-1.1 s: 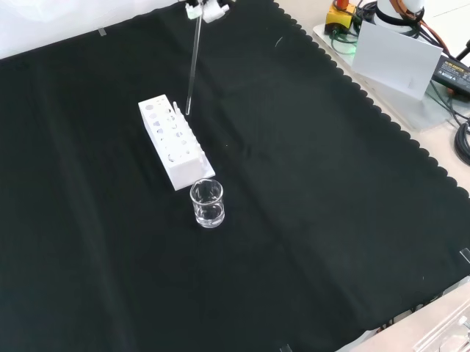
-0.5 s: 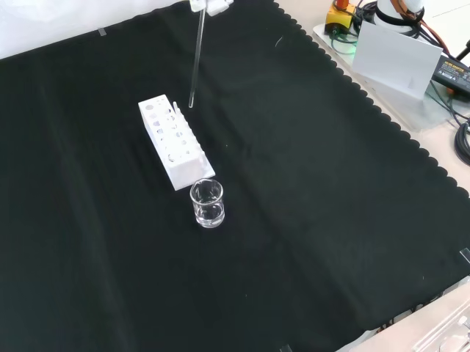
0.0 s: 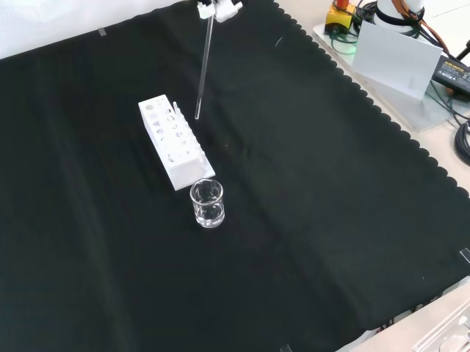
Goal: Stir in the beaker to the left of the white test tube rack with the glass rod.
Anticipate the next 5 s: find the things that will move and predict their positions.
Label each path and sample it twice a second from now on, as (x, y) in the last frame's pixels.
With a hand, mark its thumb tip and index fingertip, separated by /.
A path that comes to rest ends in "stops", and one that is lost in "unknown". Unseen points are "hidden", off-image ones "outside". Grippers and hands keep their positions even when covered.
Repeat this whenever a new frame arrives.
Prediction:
glass rod: (206, 54) (210, 62) (210, 79) (211, 96) (211, 108) (211, 117) (209, 129) (208, 144) (209, 152) (208, 160) (198, 160)
white and black robot hand: (219, 15)/(209, 12) (224, 21)/(214, 18) (224, 37)/(214, 35) (224, 54)/(213, 54) (222, 67)/(212, 68) (222, 76)/(212, 77) (219, 91)/(209, 93) (217, 108)/(208, 111) (217, 117)/(207, 121) (215, 128)/(206, 132) (205, 129)/(196, 132)

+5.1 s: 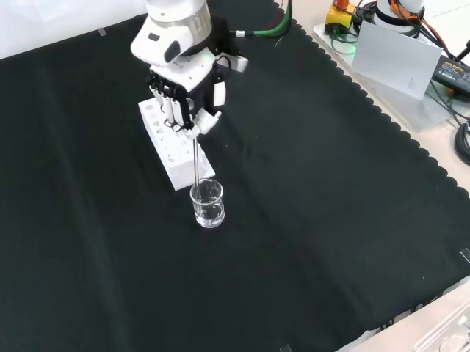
glass rod: (195, 160) (197, 154) (218, 161) (208, 171) (195, 165) (205, 159) (217, 160) (211, 168) (203, 164) (207, 158) (215, 155)
white and black robot hand: (202, 128)/(193, 132) (203, 122)/(194, 126) (227, 128)/(218, 133) (216, 139)/(207, 145) (198, 135)/(189, 139) (213, 126)/(204, 131) (225, 126)/(216, 132) (219, 136)/(210, 142) (210, 132)/(201, 138) (214, 125)/(205, 130) (224, 121)/(215, 126)

